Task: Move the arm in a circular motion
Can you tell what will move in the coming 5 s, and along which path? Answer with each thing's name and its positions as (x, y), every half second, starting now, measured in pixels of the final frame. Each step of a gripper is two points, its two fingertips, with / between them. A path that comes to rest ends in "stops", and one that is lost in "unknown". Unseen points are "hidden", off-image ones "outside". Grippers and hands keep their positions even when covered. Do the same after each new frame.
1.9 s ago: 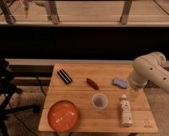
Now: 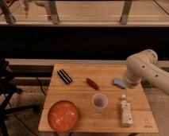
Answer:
robot's right gripper: (128, 98)/(122, 75) (127, 97)/(121, 74) (122, 93)/(116, 71) (120, 90)/(113, 69) (113, 91)/(106, 70) (114, 91)/(107, 69) (117, 90)/(108, 69) (115, 91)/(106, 69) (116, 88)/(108, 71) (112, 94)/(103, 76) (120, 98)/(112, 78)

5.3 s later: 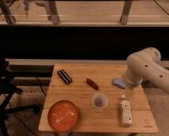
robot's right gripper: (127, 98)/(121, 78) (134, 94)/(129, 75) (126, 83)/(122, 67) (113, 82)/(108, 67) (105, 90)/(98, 73) (115, 103)/(107, 83) (133, 106)/(129, 85) (140, 96)/(138, 77) (127, 83)/(125, 67) (112, 80)/(109, 64) (102, 87)/(95, 70)

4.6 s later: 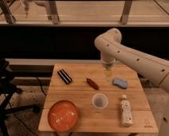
robot's right gripper: (109, 80)/(105, 64) (102, 89)/(95, 72) (111, 102)/(103, 82) (131, 106)/(125, 85) (143, 98)/(139, 79) (134, 83)/(131, 67) (114, 75)/(111, 61) (100, 79)/(95, 64) (102, 94)/(95, 76) (120, 101)/(113, 81) (139, 99)/(134, 80)

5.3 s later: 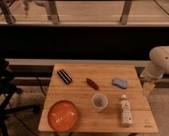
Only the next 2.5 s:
robot's right gripper: (145, 93)/(141, 75) (133, 83)/(130, 68) (114, 79)/(110, 65) (101, 82)/(95, 68) (100, 93)/(94, 76) (118, 106)/(111, 87)

